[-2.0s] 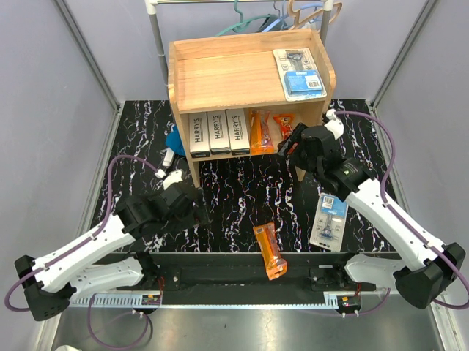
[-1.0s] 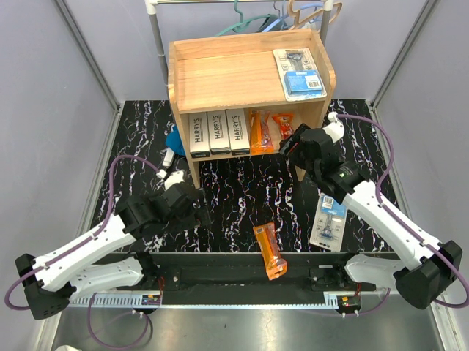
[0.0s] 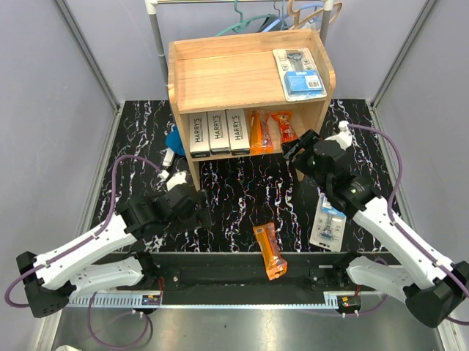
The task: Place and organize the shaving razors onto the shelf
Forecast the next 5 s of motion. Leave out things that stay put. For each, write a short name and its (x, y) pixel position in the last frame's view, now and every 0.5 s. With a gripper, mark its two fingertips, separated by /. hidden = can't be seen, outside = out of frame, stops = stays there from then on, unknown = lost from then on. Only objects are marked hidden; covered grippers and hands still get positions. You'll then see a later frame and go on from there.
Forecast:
long orange razor bag: (270, 251) (270, 251) (270, 251) (270, 251) (273, 250) (269, 245) (249, 229) (242, 219) stops
robot's left gripper: (188, 226)/(214, 221) (199, 229)/(225, 225) (227, 234)/(253, 234) (256, 249)/(280, 248) (273, 250)/(277, 250) (271, 246)/(273, 246) (246, 225)/(248, 223) (239, 219)/(240, 217) (240, 215)/(241, 213) (241, 215)/(242, 213) (234, 218)/(243, 201)
robot's right gripper: (284, 144)/(298, 155) (297, 166)/(311, 176) (298, 189)/(313, 198) (306, 197)/(320, 207) (309, 205)/(321, 214) (308, 207)/(320, 216) (293, 205)/(304, 215) (267, 214)/(280, 220) (246, 220)/(260, 225) (249, 221)/(252, 223) (251, 222)/(252, 222)

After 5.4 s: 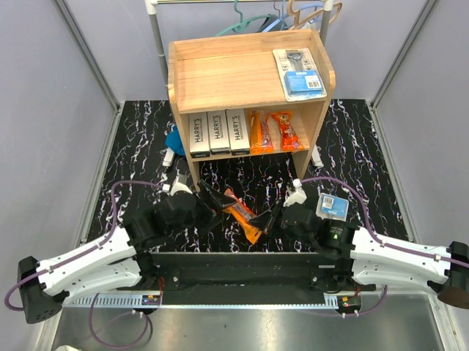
long orange razor bag: (241, 216) (238, 205) (234, 191) (250, 159) (274, 139) (280, 133) (277, 131) stops
robot's left gripper: (222, 219)/(235, 201) (192, 229)/(208, 213) (188, 233)/(206, 218) (188, 233)/(206, 219) (188, 233)/(206, 219) (188, 234)/(207, 219) (187, 235)/(206, 221) stops
robot's right gripper: (251, 221)/(252, 222) (252, 221)/(254, 221) (247, 201)/(248, 201) (256, 171)/(258, 172) (283, 148)/(284, 149) (281, 139)/(283, 140) (277, 133)/(279, 134) (278, 129)/(280, 130) (272, 129)/(282, 133) (273, 121)/(294, 132) (268, 125)/(291, 136)

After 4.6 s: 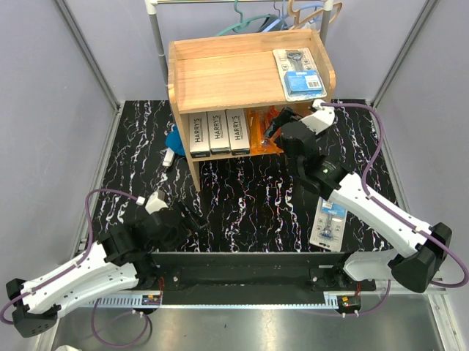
blue and white razor blister pack: (329, 222) (329, 222) (329, 222) (329, 222) (329, 222) (329, 222) (329, 222) (326, 220) (323, 217) (318, 213) (314, 203)
robot's left gripper: (188, 236)/(206, 222) (188, 237)/(207, 224) (190, 236)/(210, 224) (194, 236)/(213, 224) (198, 238)/(219, 227) (200, 236)/(220, 226) (200, 237)/(220, 227) (202, 238)/(222, 228) stops
robot's right gripper: (274, 119)/(296, 132) (272, 129)/(295, 140) (310, 153)/(329, 165) (317, 207)/(335, 222) (316, 220)/(334, 235) (315, 214)/(331, 228) (324, 213)/(339, 228) (324, 218)/(330, 225) (323, 216)/(323, 217) (317, 214)/(317, 214) (314, 203)/(315, 204)

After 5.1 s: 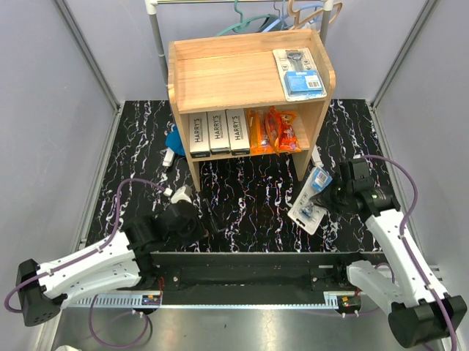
blue and white razor blister pack: (313, 200) (313, 197) (293, 209) (271, 213) (254, 217) (248, 216) (238, 212) (227, 197) (229, 194) (232, 190) (235, 189)
robot's left gripper: (205, 235)/(226, 226) (226, 216)/(247, 210) (240, 205)/(261, 202) (245, 204)/(265, 201) (245, 203)/(257, 200) (249, 198)/(251, 197) (238, 196)/(240, 195) (222, 178)/(223, 177) (224, 169)/(223, 168) (224, 169)/(224, 168) (221, 177)/(219, 170)
robot's right gripper: (314, 201)/(314, 202) (314, 199)/(314, 199) (292, 211)/(292, 211) (263, 216)/(264, 216) (255, 219)/(255, 219) (249, 219)/(250, 219) (249, 208)/(266, 212) (250, 212)/(267, 217) (245, 214)/(256, 218) (244, 214)/(246, 214) (245, 215)/(245, 215)

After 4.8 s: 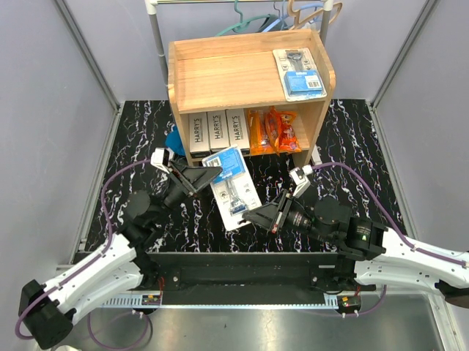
blue and white razor blister pack: (233, 188) (237, 191) (234, 187) (237, 148) (240, 108) (244, 71) (247, 77) (252, 82) (254, 86) stops
robot's left gripper: (225, 173)/(220, 168) (192, 177)/(207, 170) (154, 208)/(179, 200) (153, 213)/(178, 205) (155, 215)/(179, 207) (156, 215)/(180, 207) (158, 216)/(182, 208) (160, 217)/(183, 209) (161, 217)/(184, 209) stops
robot's right gripper: (244, 214)/(245, 215) (247, 216)/(248, 216) (246, 213)/(247, 213) (244, 190)/(245, 189) (229, 134)/(231, 134) (249, 97)/(250, 98) (250, 101)/(252, 102) (254, 99)/(261, 107) (258, 91)/(276, 110) (263, 99)/(280, 118) (264, 111)/(274, 122)

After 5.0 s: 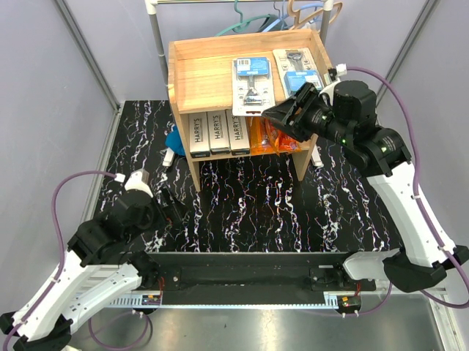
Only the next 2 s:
robot's left gripper: (164, 217)/(188, 209) (165, 217)/(188, 209) (165, 217)/(188, 209) (164, 211)/(188, 204) (172, 196)/(198, 192)
robot's right gripper: (264, 113)/(273, 123) (255, 120)/(255, 120) (255, 112)/(255, 112) (266, 127)/(267, 127) (290, 149)/(304, 158)

